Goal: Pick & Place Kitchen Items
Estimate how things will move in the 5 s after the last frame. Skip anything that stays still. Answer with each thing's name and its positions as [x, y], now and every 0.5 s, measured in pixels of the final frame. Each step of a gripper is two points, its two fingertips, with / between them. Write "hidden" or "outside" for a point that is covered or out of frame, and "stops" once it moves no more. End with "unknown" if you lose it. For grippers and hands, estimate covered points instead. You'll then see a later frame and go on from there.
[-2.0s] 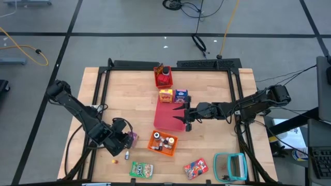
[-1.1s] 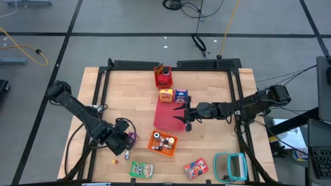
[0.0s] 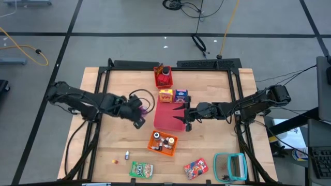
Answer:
purple box: [141, 113] [152, 105] [159, 105] [162, 105] [164, 101] [168, 99] stops
robot's left gripper: [140, 112]/[140, 112] [151, 103]/[151, 103] [158, 104]/[158, 104] [162, 103]/[162, 103] [162, 97]/[162, 97] [162, 93]/[163, 95] [162, 93]/[162, 95] [153, 110]/[153, 112] [144, 138]/[145, 140] [137, 154]/[139, 156] [132, 165]/[134, 166]

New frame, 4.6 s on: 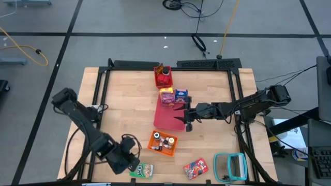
green snack packet: [142, 170] [142, 170] [142, 170] [142, 170] [142, 170] [142, 170] [143, 172] [144, 172] [144, 172] [143, 159] [141, 142]
robot's left gripper: [135, 159]/[136, 160] [133, 167]/[135, 168] [132, 166]/[134, 167] [133, 165]/[135, 166] [132, 164]/[135, 166] [133, 162]/[138, 165] [130, 167]/[136, 170] [135, 171]/[136, 171] [136, 169]/[136, 169] [133, 161]/[133, 161] [127, 137]/[127, 137]

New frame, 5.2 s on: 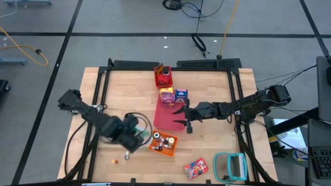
green snack packet: [141, 136] [152, 123] [160, 115] [160, 114] [160, 113] [160, 112] [160, 113] [164, 114] [166, 114] [167, 114] [177, 107]
robot's left gripper: [131, 131]/[131, 131] [140, 116]/[140, 116] [157, 108]/[157, 108] [161, 108]/[161, 108] [163, 110]/[163, 110] [164, 110]/[164, 110] [163, 112]/[163, 112] [168, 114]/[168, 114] [166, 112]/[166, 112] [155, 104]/[155, 104] [154, 114]/[154, 114]
robot's right gripper: [172, 120]/[172, 114] [170, 120]/[170, 114] [166, 118]/[166, 112] [166, 115]/[166, 109] [166, 119]/[166, 113] [166, 118]/[166, 109] [166, 116]/[166, 106] [165, 117]/[165, 109] [166, 115]/[165, 114] [167, 113]/[167, 112] [177, 105]/[178, 103]

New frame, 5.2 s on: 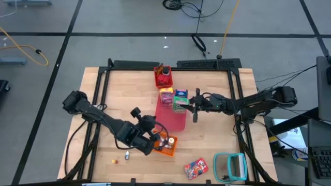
green snack packet: [180, 105] [183, 101] [183, 99] [181, 100] [180, 102] [180, 104] stops
robot's right gripper: [180, 104]/[180, 103] [182, 101]/[183, 99] [183, 98]/[184, 97] [181, 100]/[181, 98] [180, 102]/[182, 97] [180, 103]/[182, 96] [180, 110]/[182, 102] [186, 130]/[185, 121] [192, 148]/[189, 139] [199, 156]/[195, 148] [199, 162]/[195, 154]

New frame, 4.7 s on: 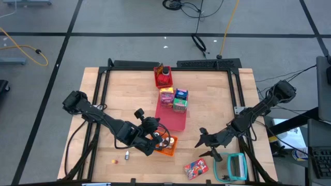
red snack box: [196, 168] [196, 168] [196, 168] [196, 168] [196, 168] [196, 163] [194, 153] [191, 142] [188, 133] [184, 134] [180, 132]
robot's left gripper: [160, 118]/[160, 118] [160, 118]/[160, 118] [158, 118]/[159, 118] [161, 119]/[161, 119] [161, 119]/[161, 119] [162, 119]/[162, 119] [166, 121]/[166, 122] [175, 126]/[175, 126] [180, 124]/[181, 130] [179, 125]/[181, 132] [178, 125]/[180, 132]
robot's right gripper: [199, 157]/[195, 149] [199, 164]/[195, 155] [201, 165]/[198, 157] [201, 164]/[198, 156] [201, 161]/[201, 161] [201, 158]/[201, 158] [200, 143]/[200, 143] [199, 132]/[199, 132] [196, 128]/[196, 128] [191, 130]/[191, 130] [187, 126]/[187, 126]

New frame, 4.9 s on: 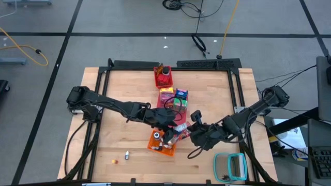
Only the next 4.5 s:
red snack box: [180, 133] [177, 130] [177, 128] [177, 126] [176, 124] [177, 124] [179, 126] stops
robot's left gripper: [177, 125]/[179, 132] [176, 125]/[178, 132] [176, 127]/[177, 131] [176, 126]/[177, 129] [175, 123]/[176, 127] [176, 125]/[177, 129] [178, 124]/[179, 128] [178, 127]/[179, 131] stops
robot's right gripper: [188, 128]/[188, 128] [185, 123]/[185, 123] [183, 126]/[183, 126] [185, 126]/[185, 124] [195, 127]/[194, 121] [194, 128]/[193, 122] [191, 130]/[190, 124] [190, 129]/[188, 119] [186, 130]/[183, 118] [189, 132]/[184, 120]

